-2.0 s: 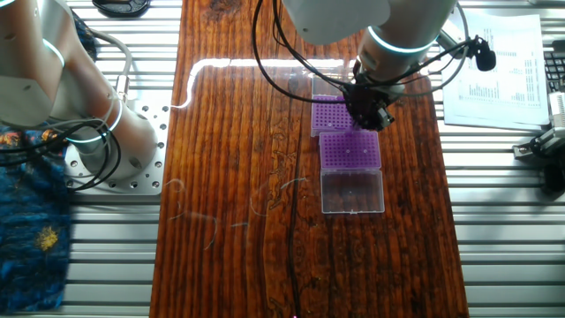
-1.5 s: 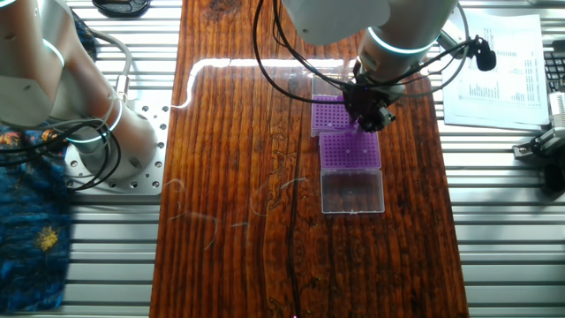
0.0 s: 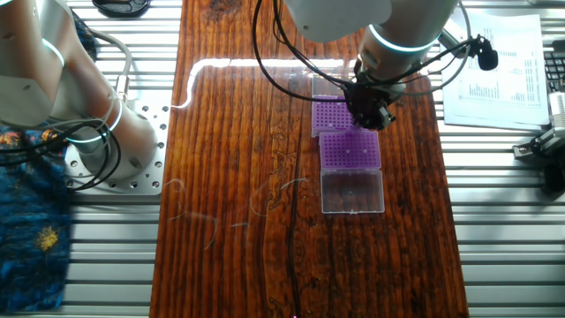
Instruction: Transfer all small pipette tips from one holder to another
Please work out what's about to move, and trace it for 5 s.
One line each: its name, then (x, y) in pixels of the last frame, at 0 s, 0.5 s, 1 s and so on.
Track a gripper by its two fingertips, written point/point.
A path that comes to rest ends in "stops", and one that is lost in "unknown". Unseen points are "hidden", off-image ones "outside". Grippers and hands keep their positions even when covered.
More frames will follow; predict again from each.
gripper: (358, 125)/(359, 126) (360, 120)/(361, 121) (364, 122)/(365, 123) (364, 139)/(365, 140) (353, 151)/(354, 152) (350, 154)/(351, 155) (348, 159)/(349, 159) (346, 160)/(347, 161) (344, 160)/(345, 161) stops

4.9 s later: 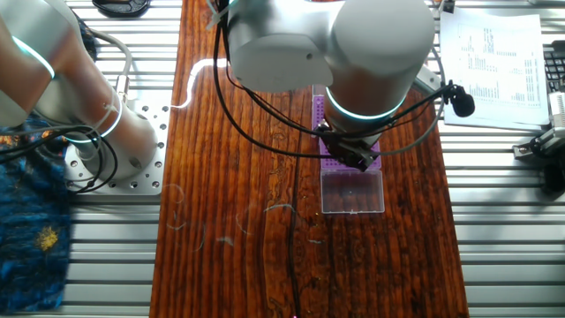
gripper: (340, 160)/(341, 161) (341, 161)/(342, 162) (343, 163)/(344, 163) (343, 161)/(344, 162) (343, 161)/(344, 162) (343, 160)/(344, 161) (343, 160)/(344, 161) (340, 158)/(347, 163) (348, 144)/(355, 151) (350, 126)/(356, 133) (344, 122)/(349, 129)

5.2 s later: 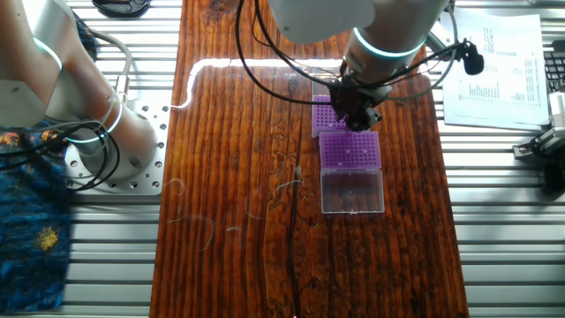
gripper: (341, 122)/(346, 128) (337, 119)/(343, 125) (335, 123)/(335, 123) (330, 121)/(336, 127) (333, 125)/(333, 125) (332, 124)/(334, 127) (330, 122)/(335, 129) (329, 123)/(334, 129) (331, 125)/(332, 127) (332, 124)/(332, 125) (328, 121)/(336, 125)

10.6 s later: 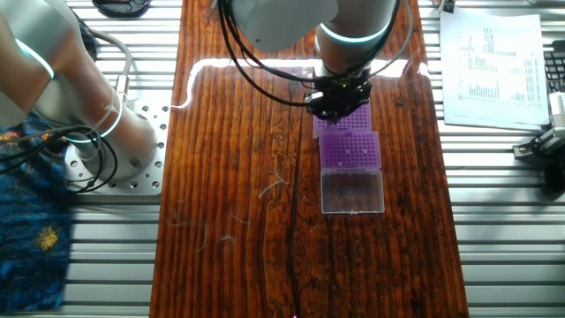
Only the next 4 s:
small clear pipette tip: (334, 123) (336, 117) (345, 123) (356, 132) (361, 142) (363, 155) stops
gripper: (332, 123)/(333, 123) (333, 118)/(334, 118) (344, 122)/(345, 122) (357, 135)/(358, 135) (362, 149)/(363, 150) (363, 154)/(364, 155) stops

